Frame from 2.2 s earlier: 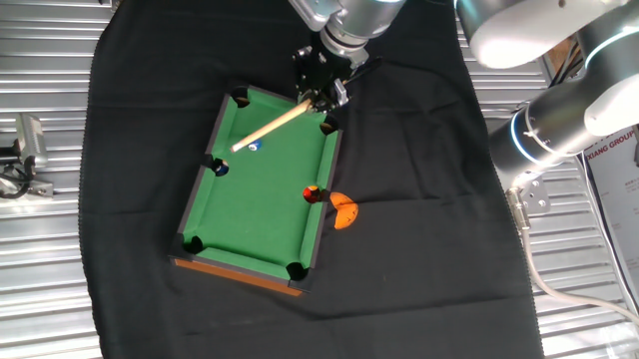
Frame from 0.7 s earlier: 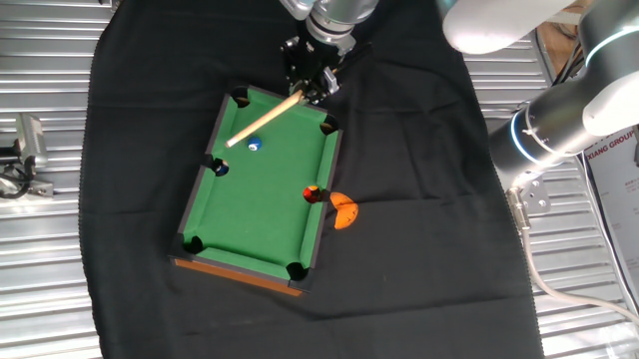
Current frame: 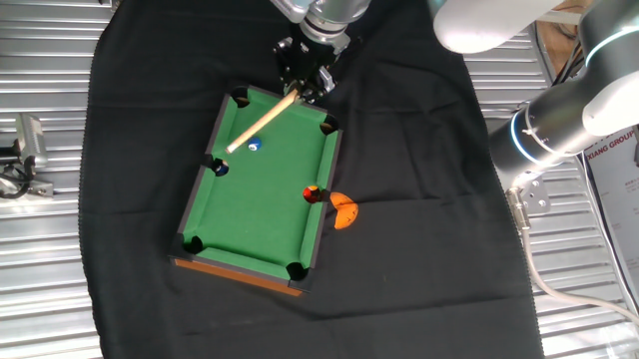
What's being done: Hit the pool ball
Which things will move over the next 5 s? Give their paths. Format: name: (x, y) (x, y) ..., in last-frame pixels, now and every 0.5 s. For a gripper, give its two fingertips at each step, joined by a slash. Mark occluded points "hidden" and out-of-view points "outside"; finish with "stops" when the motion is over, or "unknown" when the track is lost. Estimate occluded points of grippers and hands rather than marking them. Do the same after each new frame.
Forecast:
wooden cue stick with black handle: (295, 95) (295, 94) (295, 94) (295, 94) (295, 94) (295, 94) (295, 93) (295, 93) (296, 90) (296, 85) (297, 79)
gripper: (296, 100)/(291, 95) (296, 99)/(291, 95) (296, 99)/(291, 95) (296, 99)/(291, 95) (296, 99)/(290, 95) (297, 99)/(291, 95) (297, 99)/(291, 95) (296, 100)/(291, 95) (296, 99)/(291, 95) (297, 95)/(291, 91) (298, 85)/(292, 81)

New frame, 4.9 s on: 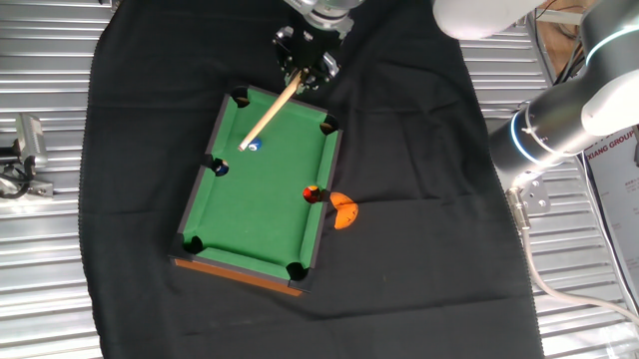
wooden cue stick with black handle: (297, 81) (300, 73) (303, 66) (306, 62) (310, 56) (314, 53) (314, 52) (312, 53) stops
gripper: (297, 87)/(292, 83) (300, 80)/(295, 76) (304, 73)/(298, 69) (307, 69)/(301, 65) (312, 62)/(306, 58) stops

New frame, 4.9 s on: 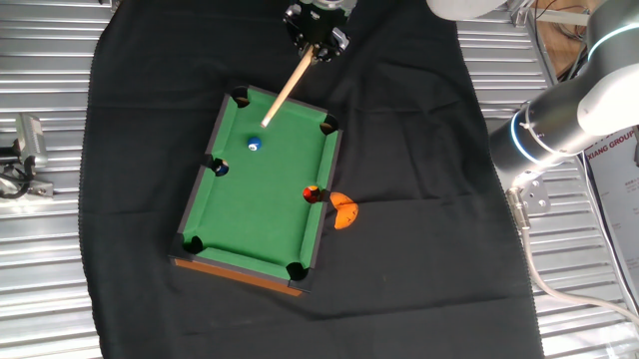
wooden cue stick with black handle: (310, 55) (309, 56) (307, 58) (305, 61) (302, 66) (299, 72) (299, 73) (300, 74) (300, 74) (297, 77) (297, 79)
blue pool ball: (255, 144) (255, 144) (255, 144) (254, 144) (253, 148) (252, 151) (252, 152) (252, 154) (252, 156) (249, 159) (249, 161)
gripper: (312, 60)/(306, 56) (311, 60)/(305, 57) (310, 61)/(304, 58) (307, 65)/(301, 62) (305, 68)/(300, 64) (302, 74)/(297, 70) (300, 77)/(295, 73) (302, 77)/(296, 73) (302, 77)/(296, 74) (301, 80)/(295, 76) (298, 86)/(293, 83)

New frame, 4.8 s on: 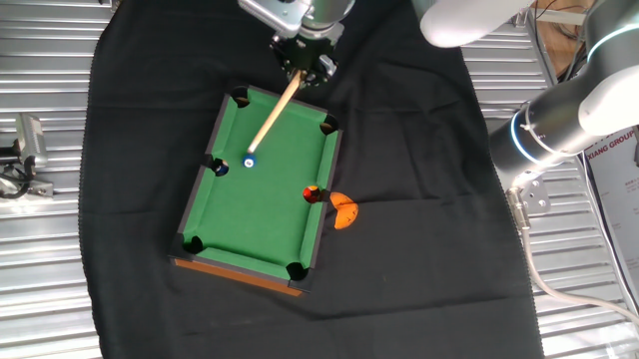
wooden cue stick with black handle: (297, 79) (298, 79) (299, 79) (302, 80) (302, 79) (303, 76) (306, 70) (307, 69) (307, 72) (307, 74) (303, 76)
gripper: (299, 85)/(293, 81) (299, 84)/(294, 81) (302, 82)/(296, 79) (305, 82)/(299, 79) (304, 83)/(298, 79) (305, 83)/(299, 79) (307, 75)/(301, 72) (312, 73)/(306, 69) (314, 74)/(308, 70) (310, 79)/(304, 74) (304, 84)/(298, 80)

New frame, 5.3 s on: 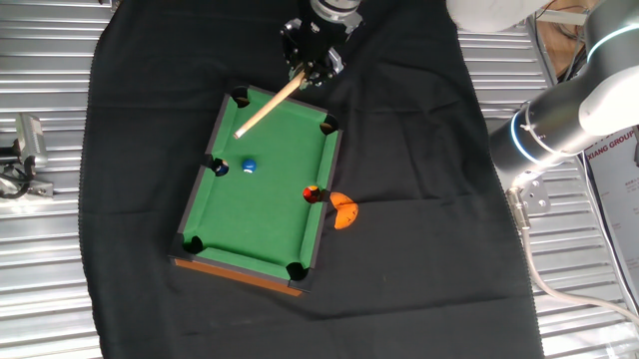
wooden cue stick with black handle: (301, 77) (297, 77) (292, 79) (287, 82) (282, 85) (279, 87) stops
gripper: (301, 83)/(296, 79) (298, 83)/(292, 79) (292, 86)/(287, 81) (286, 91)/(281, 86) (282, 94)/(277, 89) stops

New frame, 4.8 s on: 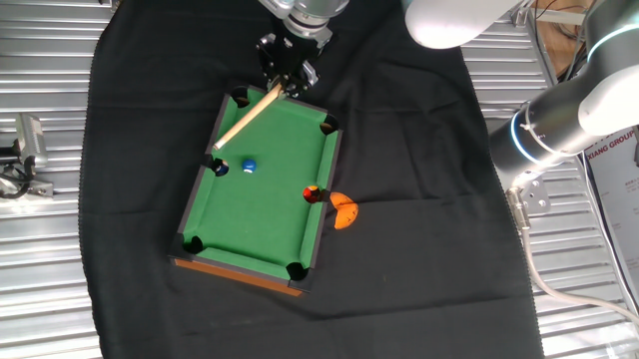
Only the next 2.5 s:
wooden cue stick with black handle: (278, 89) (278, 90) (291, 77) (303, 67) stops
gripper: (279, 95)/(274, 90) (279, 95)/(274, 91) (281, 96)/(273, 90) (281, 96)/(273, 90) (283, 97)/(271, 88) (298, 88)/(274, 70)

